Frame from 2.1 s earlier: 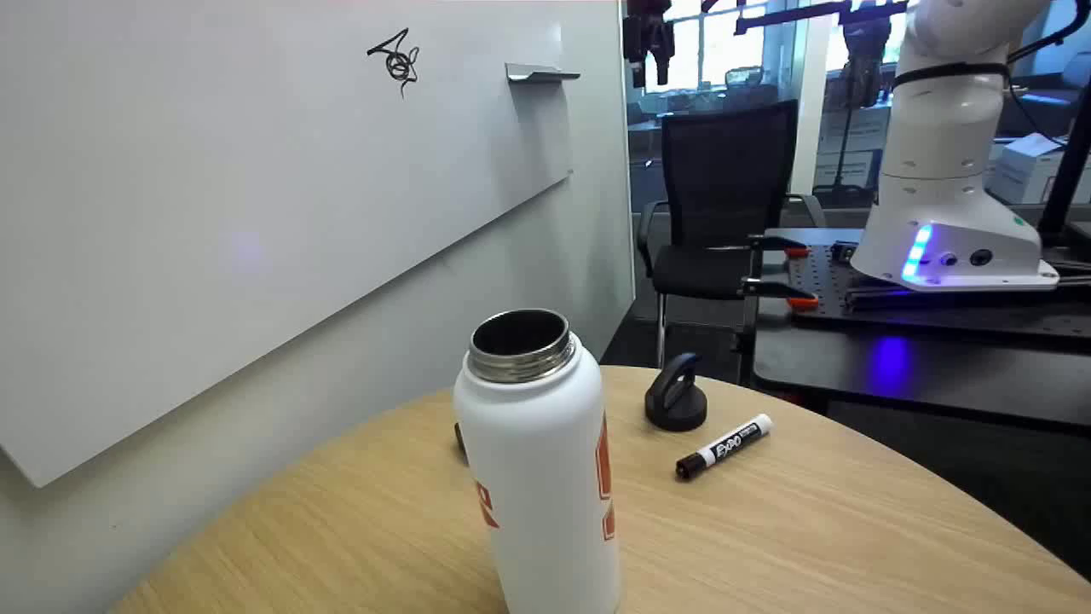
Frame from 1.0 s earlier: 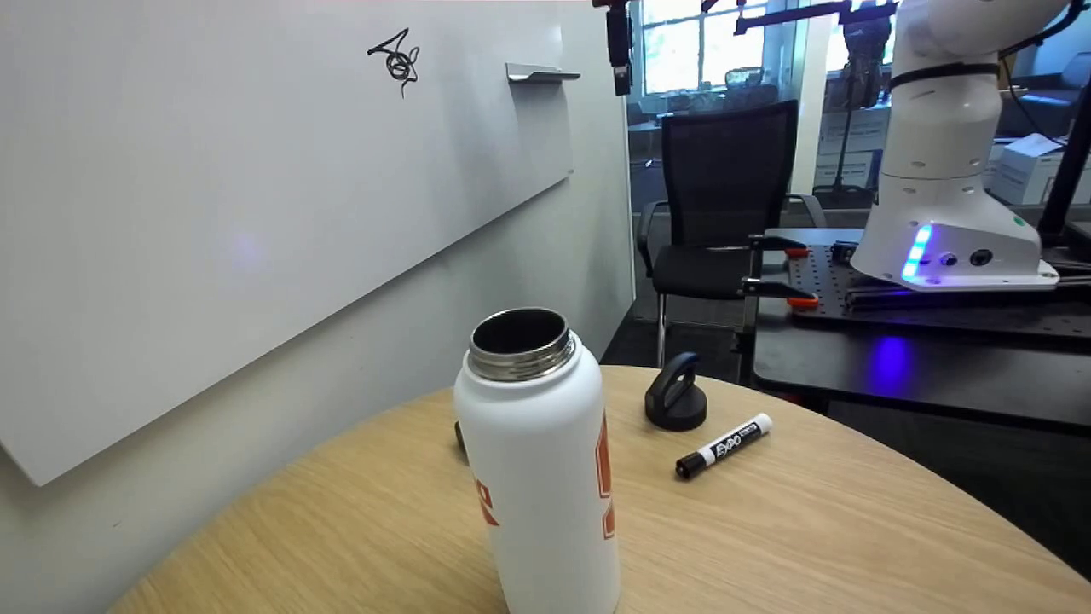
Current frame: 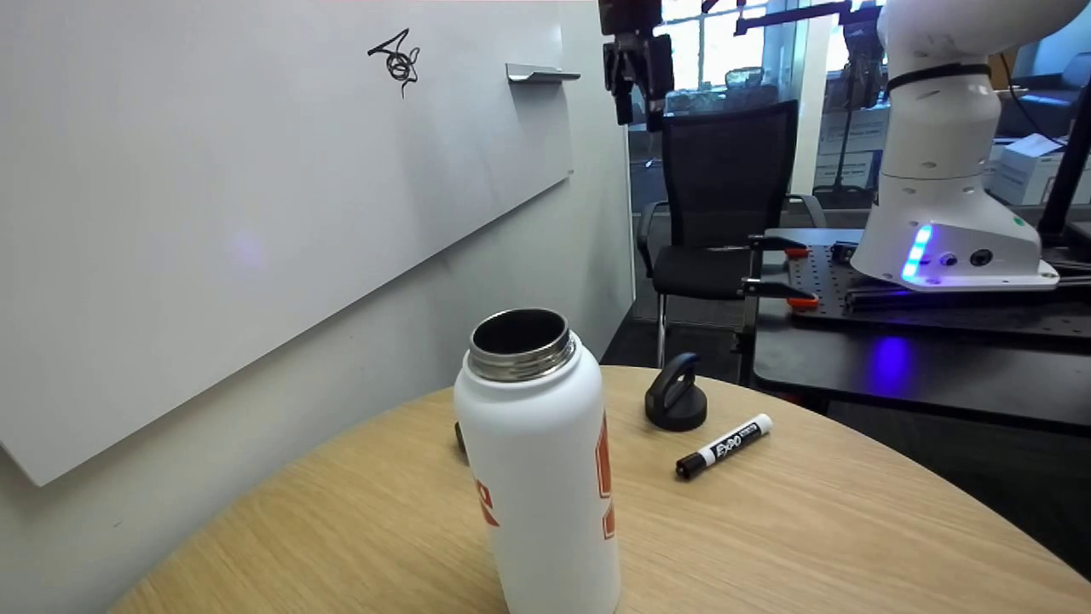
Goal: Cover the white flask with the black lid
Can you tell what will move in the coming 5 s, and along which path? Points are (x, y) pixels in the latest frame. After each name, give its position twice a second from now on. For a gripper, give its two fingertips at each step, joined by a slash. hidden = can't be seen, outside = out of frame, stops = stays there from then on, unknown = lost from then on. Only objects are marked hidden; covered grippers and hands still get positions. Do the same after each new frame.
black lid with loop handle: (675, 394) (675, 394) (675, 394) (675, 394) (675, 394) (675, 394) (676, 394) (679, 395) (693, 374) (729, 274) (737, 209)
gripper: (624, 125)/(653, 132) (651, 209)/(713, 218) (659, 229)/(730, 236) (639, 279)/(719, 285) (661, 332)/(744, 338) (662, 352)/(744, 358) (653, 375)/(715, 382) (670, 393)/(686, 395) (680, 385)/(690, 386) (729, 283)/(741, 284) (729, 195)/(744, 196)

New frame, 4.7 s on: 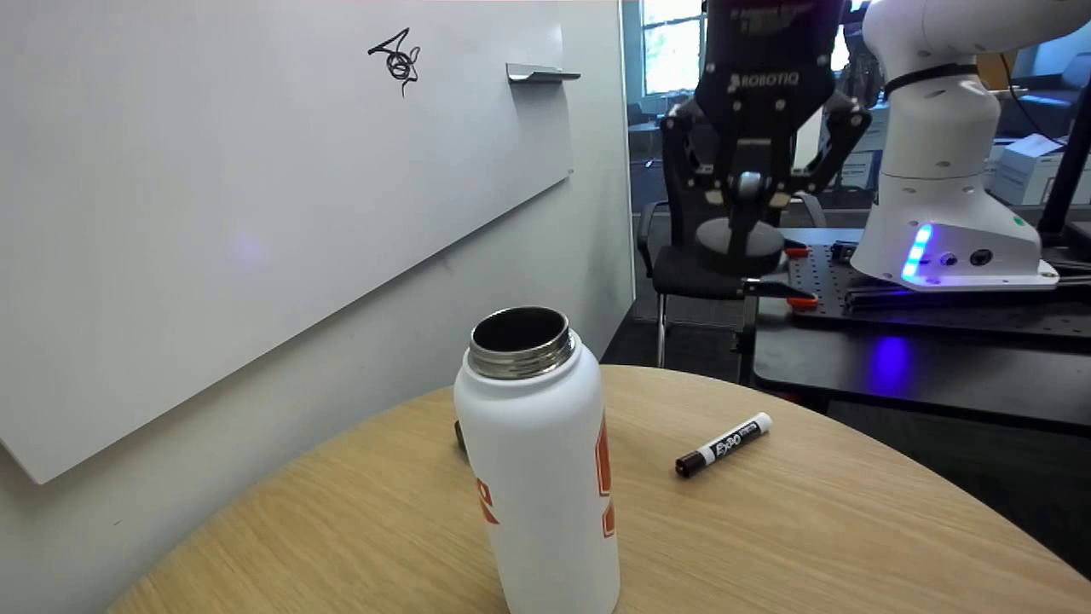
black lid with loop handle: (742, 230) (735, 198) (697, 182) (657, 166) (609, 196) (559, 228) (517, 257) (518, 268) (519, 279) (520, 289) (518, 296)
gripper: (734, 231)/(748, 232) (729, 196)/(743, 197) (697, 142)/(713, 143) (651, 157)/(669, 158) (594, 227)/(614, 227) (513, 244)/(534, 245) (514, 254)/(533, 253) (515, 258)/(534, 257) (518, 277)/(536, 275) (509, 286)/(527, 285) (508, 296)/(526, 294)

